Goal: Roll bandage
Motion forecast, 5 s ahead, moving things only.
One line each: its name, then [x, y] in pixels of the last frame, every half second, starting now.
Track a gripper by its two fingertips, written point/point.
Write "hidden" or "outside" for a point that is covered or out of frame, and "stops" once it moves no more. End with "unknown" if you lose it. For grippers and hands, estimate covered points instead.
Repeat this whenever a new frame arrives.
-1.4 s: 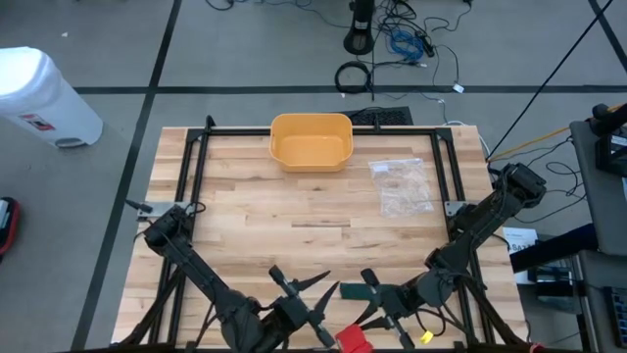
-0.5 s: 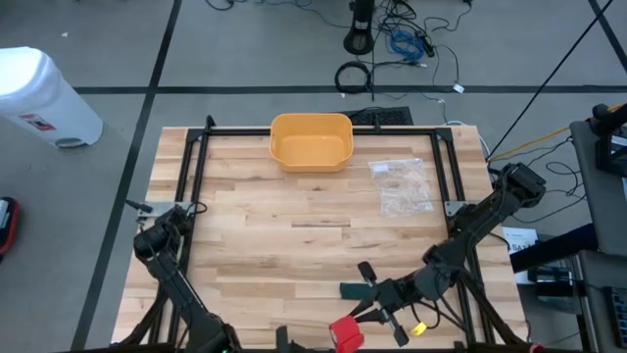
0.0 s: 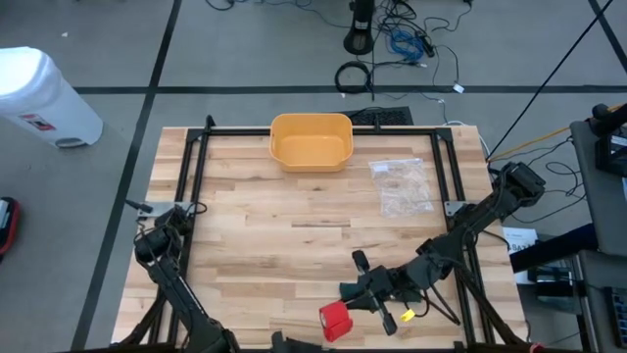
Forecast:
red bandage: [335, 321] [333, 316] [330, 312] [328, 308] [328, 308] [329, 308] [330, 308] [331, 313] [333, 311] [336, 307] [342, 310]
robot's left gripper: [323, 347]/outside [322, 339]/[316, 336] [328, 340]/[320, 331] [334, 331]/[326, 323] [336, 325]/[332, 321] [335, 326]/[333, 324] [337, 323]/[336, 323] [339, 339]/[338, 339] [340, 343]/[340, 343] [348, 314]/[348, 314] [351, 295]/[352, 295]
robot's right gripper: [337, 307]/[337, 305] [332, 297]/[331, 295] [330, 294]/[330, 293] [330, 294]/[330, 293] [330, 294]/[330, 293] [330, 294]/[330, 293] [330, 294]/[330, 293] [330, 294]/[330, 293] [330, 294]/[330, 293] [333, 299]/[332, 298] [335, 304]/[335, 303]

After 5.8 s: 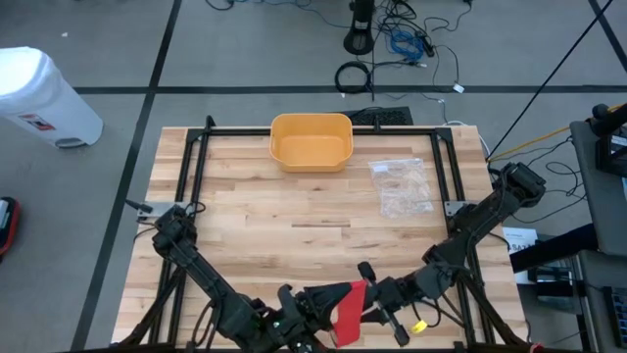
red bandage: [349, 317] [355, 326] [358, 335] [356, 337] [353, 333] [349, 328] stops
robot's left gripper: [349, 287]/[349, 287] [349, 292]/[350, 292] [343, 311]/[343, 311] [348, 301]/[352, 306] [341, 311]/[345, 318] [327, 319]/[332, 328] [328, 345]/outside [331, 344]/outside [341, 328]/outside [345, 321]/[354, 347] [344, 319]/[352, 337]
robot's right gripper: [348, 324]/[348, 322] [360, 339]/[359, 337] [363, 342]/[362, 341] [363, 343]/[362, 341] [362, 344]/[361, 342] [354, 321]/[353, 319] stops

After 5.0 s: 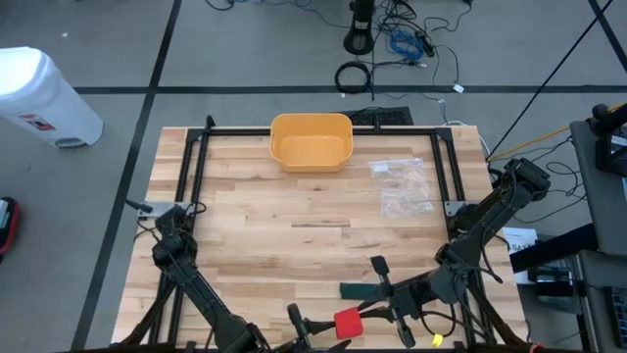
red bandage: [349, 324] [348, 323] [347, 322] [342, 318] [334, 313] [333, 328] [330, 342] [326, 350] stops
robot's left gripper: [344, 319]/[352, 337] [348, 318]/[353, 331] [349, 322]/[351, 328] [347, 321]/[350, 327] [337, 319]/[340, 325] [335, 332]/[338, 338] outside outside outside outside outside
robot's right gripper: [354, 317]/[353, 315] [354, 316]/[353, 315] [354, 317]/[353, 315] [356, 322]/[353, 312] [369, 330]/[364, 319] [365, 334]/[361, 323] [341, 341]/[335, 323] [337, 349]/[331, 330] outside/[353, 347] outside/[344, 351] outside/[341, 351]

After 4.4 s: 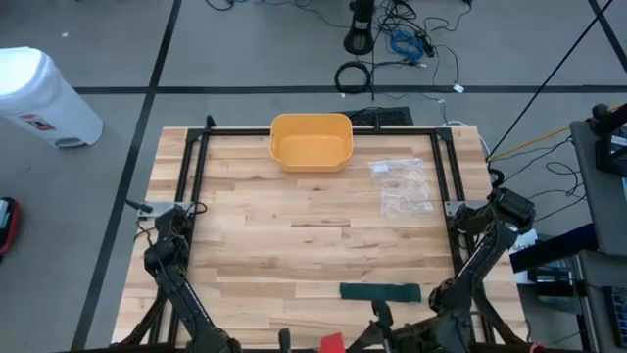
robot's right gripper: outside/[346, 351] outside outside outside outside outside outside outside outside outside outside

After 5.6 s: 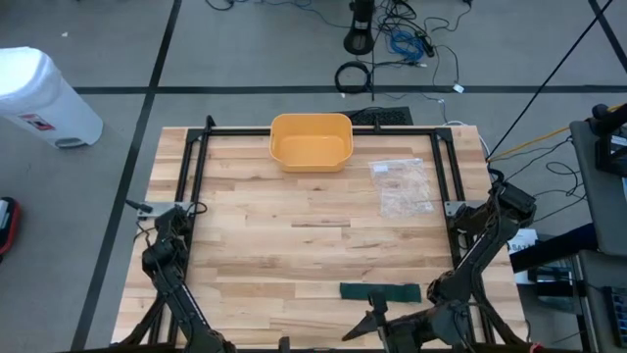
red bandage: hidden hidden [335, 351] [336, 351] [337, 351] [338, 351] hidden hidden hidden [336, 350] [334, 334]
robot's right gripper: outside/[343, 341] outside outside outside/[342, 348] outside outside outside outside outside outside [341, 324]/[342, 320]

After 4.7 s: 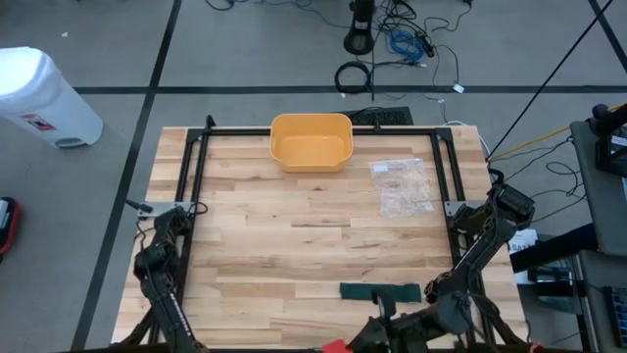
red bandage: [336, 350] [333, 323] [348, 318] [349, 315] [351, 313] [350, 310] [347, 309] [347, 309] [347, 309] [347, 309] [347, 316]
robot's left gripper: outside outside/[319, 350] [332, 326]/[324, 318] [346, 306]/[336, 299] [351, 305]/[340, 295] [352, 308]/[340, 297] [356, 302]/[344, 291] [355, 303]/[344, 293] [353, 302]/[347, 296] [347, 313]/[346, 311] [343, 337]/[343, 337]
robot's right gripper: [347, 351]/[346, 347] [345, 316]/[345, 311] [357, 307]/[356, 302] [362, 302]/[361, 297] [361, 302]/[360, 298] [358, 299]/[358, 294] stops

